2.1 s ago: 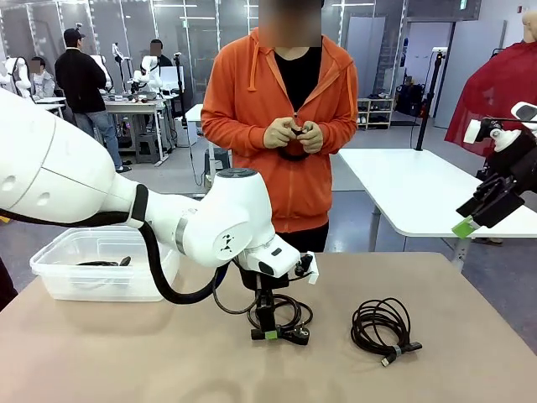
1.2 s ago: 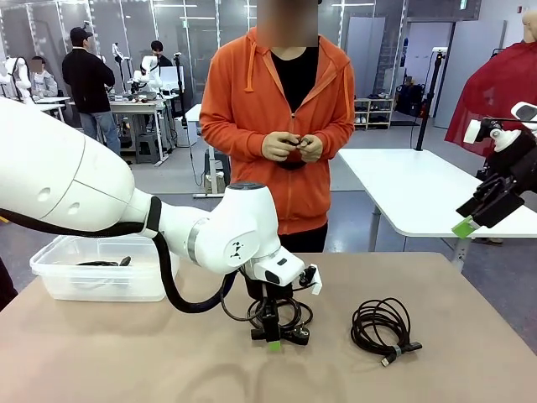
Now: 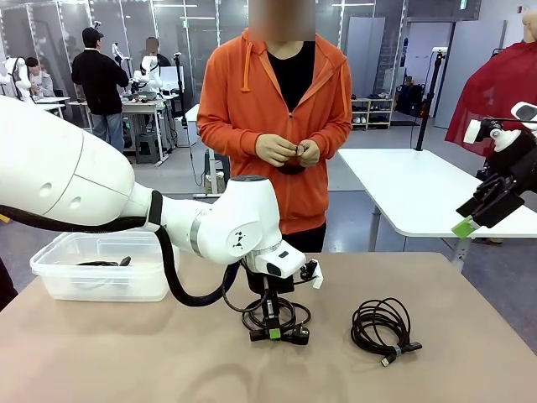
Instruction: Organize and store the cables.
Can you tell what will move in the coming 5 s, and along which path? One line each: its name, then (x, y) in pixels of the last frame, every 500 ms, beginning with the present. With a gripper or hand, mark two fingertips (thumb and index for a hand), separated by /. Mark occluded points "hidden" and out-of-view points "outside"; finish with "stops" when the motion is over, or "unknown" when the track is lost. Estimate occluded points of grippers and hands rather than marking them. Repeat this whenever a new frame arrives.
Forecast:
coiled black power cord: (277, 320) (274, 300) (265, 274) (244, 262) (223, 250) (186, 238) (137, 227) (130, 226) (127, 224) (117, 221) (105, 224)
small coiled black cable: (290, 160) (291, 161) (293, 170) (291, 171) stops
hand on the left: (294, 146)/(297, 150) (284, 141)/(290, 145) (293, 148)/(298, 157) (292, 152)/(297, 159) (291, 155)/(296, 162) stops
hand on the right: (300, 149)/(298, 154) (305, 156)/(300, 161) (311, 165)/(303, 170) (309, 165)/(301, 171) (306, 165)/(299, 173) (305, 168)/(298, 174) (305, 171)/(297, 177) (303, 173)/(296, 178) (303, 173)/(297, 179) (303, 170)/(297, 177) (301, 165)/(297, 171)
robot's left gripper: (275, 337)/(275, 332) (272, 316)/(272, 311) (260, 285)/(260, 281) (249, 267)/(250, 263) (221, 261)/(223, 257) (161, 249)/(165, 244) (115, 236)/(119, 232) (113, 237)/(118, 233) (110, 237)/(114, 232) (102, 230)/(107, 225) (89, 234)/(92, 230)

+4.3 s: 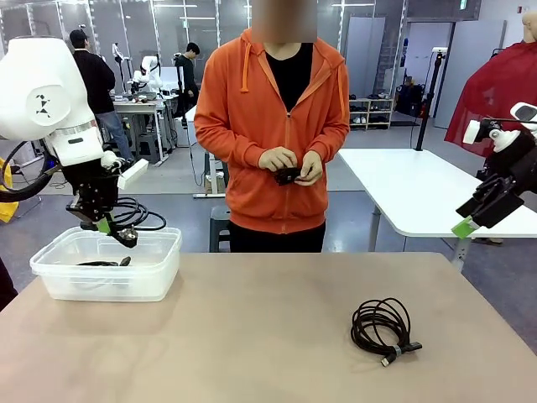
coiled black power cord: (122, 221) (108, 222) (105, 231) (104, 242) (104, 254) (104, 259) stops
small coiled black cable: (288, 175) (288, 173) (288, 172) (287, 170) (287, 169) (286, 167) (284, 162) (283, 156) (282, 153) stops
hand on the left: (289, 158)/(295, 165) (291, 156)/(296, 163) (291, 155)/(296, 162) (290, 153)/(295, 161) (289, 152)/(294, 160) (288, 150)/(292, 158) (286, 146)/(290, 154) (284, 141)/(289, 148) (283, 139)/(288, 146) (283, 140)/(288, 147) (284, 136)/(288, 141)
hand on the right: (304, 173)/(297, 179) (302, 167)/(297, 173) (301, 163)/(296, 169) (301, 161)/(295, 166) (300, 158)/(294, 163) (299, 156)/(293, 162) (296, 152)/(291, 158) (294, 146)/(289, 151) (291, 143)/(287, 149) (292, 143)/(288, 148) (292, 137)/(288, 144)
robot's left gripper: (105, 231)/(110, 227) (92, 233)/(95, 229) (90, 237)/(93, 233) (92, 252)/(94, 249) (94, 263)/(97, 259) (87, 264)/(95, 253) (83, 261)/(92, 246) (83, 261)/(92, 245) (83, 262)/(92, 246) (81, 257)/(90, 241) (67, 220)/(73, 207)

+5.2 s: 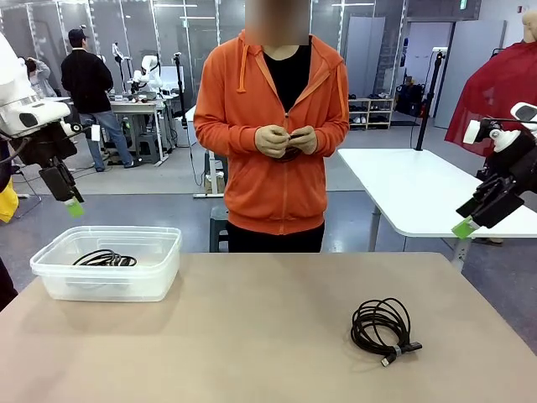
small coiled black cable: (286, 148) (289, 153) (311, 163) (332, 172) (343, 181) (340, 189) (337, 199) (341, 208) (374, 259) (383, 276) (385, 282)
hand on the left: (284, 133)/(289, 138) (296, 149)/(299, 156) (311, 158)/(313, 166) (327, 167)/(328, 176) (334, 176)/(334, 185) (331, 185)/(329, 195) (331, 194)/(325, 205) (342, 198)/(328, 207) (263, 207)/(256, 214) (251, 215)/(246, 222) (254, 229)/(250, 236)
hand on the right: (293, 133)/(289, 142) (300, 147)/(301, 152) (318, 157)/(319, 164) (335, 166)/(337, 175) (346, 174)/(347, 184) (346, 179)/(347, 190) (344, 195)/(348, 202) (352, 203)/(349, 215) (381, 245)/(385, 256) (390, 260)/(396, 270) (375, 250)/(380, 258)
robot's left gripper: (78, 217)/(80, 205) (84, 235)/(77, 218) (82, 247)/(74, 227) stops
robot's right gripper: (461, 216)/(457, 233) (461, 216)/(457, 233) (461, 216)/(457, 233) (461, 216)/(457, 233) (461, 216)/(457, 233) (436, 215)/(442, 241) (411, 264)/(436, 292) (406, 300)/(437, 326) (405, 330)/(436, 358) (395, 342)/(422, 371) (389, 340)/(414, 370)

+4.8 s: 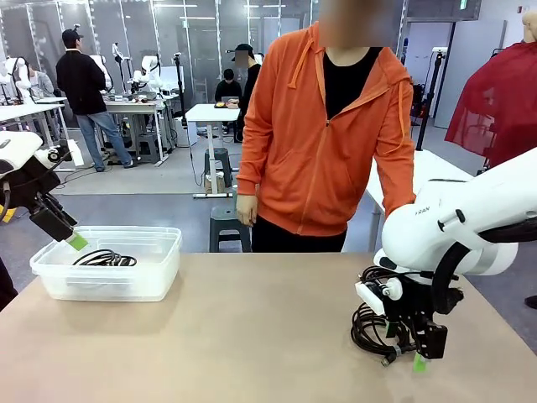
large coiled black USB cable: (383, 329) (383, 329) (383, 329) (375, 306) (366, 283) (358, 260) (307, 274) (276, 288) (274, 300) (274, 311) (274, 311)
hand on the left: (254, 220)/(250, 226) (253, 243)/(249, 250) (237, 253)/(232, 261) (242, 245)/(237, 253) (246, 237)/(241, 244) (251, 229)/(246, 236) (221, 234)/(217, 241) (198, 237)/(194, 243) (200, 238)/(197, 244) (222, 240)/(218, 246) (227, 239)/(223, 245)
hand on the right: (392, 265)/(399, 275) (351, 227)/(352, 234) (331, 211)/(331, 219) (333, 219)/(333, 227) (336, 226)/(336, 234) (338, 234)/(339, 242) (310, 235)/(311, 243) (290, 236)/(290, 243) (291, 236)/(291, 243) (305, 237)/(306, 244) (310, 238)/(311, 245)
robot's right gripper: (391, 339)/(417, 369) (388, 346)/(409, 373) (389, 346)/(403, 365) (393, 352)/(397, 358) (391, 329)/(394, 335) (357, 282)/(358, 287) (297, 295)/(297, 299) (271, 309)/(270, 314) (272, 317)/(271, 322) (272, 312)/(268, 335) (276, 297)/(270, 321)

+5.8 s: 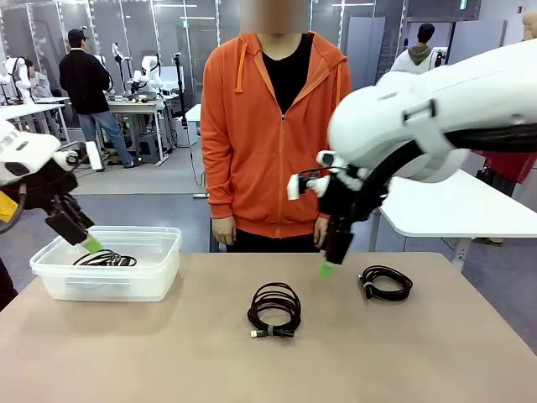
hand on the right: (316, 240)/(319, 247) (312, 240)/(314, 247) (308, 240)/(310, 247) (306, 241)/(308, 246) (308, 239)/(309, 245) stops
robot's left gripper: (97, 251)/(92, 228) (150, 264)/(149, 236) (204, 273)/(204, 244) (248, 290)/(246, 261) (252, 299)/(252, 269) (258, 306)/(258, 275) (264, 329)/(267, 297) (269, 330)/(272, 299) (270, 338)/(272, 310) (271, 335)/(272, 328) (270, 336)/(271, 330)
robot's right gripper: (326, 251)/(324, 274) (382, 235)/(379, 256) (414, 219)/(412, 242) (429, 211)/(430, 235) stops

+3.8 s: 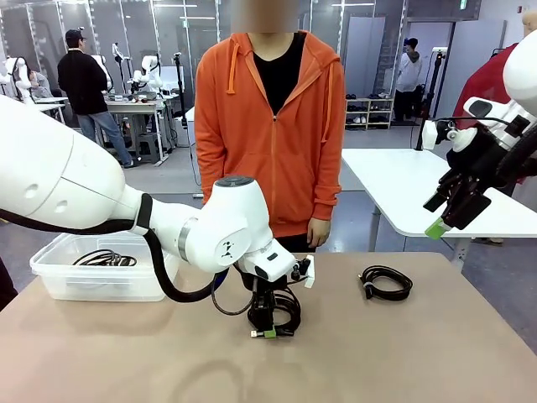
large coiled black USB cable: (274, 311) (274, 311) (274, 311) (271, 296) (268, 274) (268, 270) (254, 255) (213, 241) (167, 228) (138, 222) (144, 244)
robot's left gripper: (271, 335)/(273, 305) (273, 334)/(274, 324) (269, 334)/(269, 333) (271, 330)/(271, 325) (259, 296)/(260, 291) (259, 292)/(261, 287) (250, 283)/(253, 278) (175, 246)/(180, 242) (137, 238)/(142, 233) (126, 244)/(130, 240) (135, 262)/(139, 257)

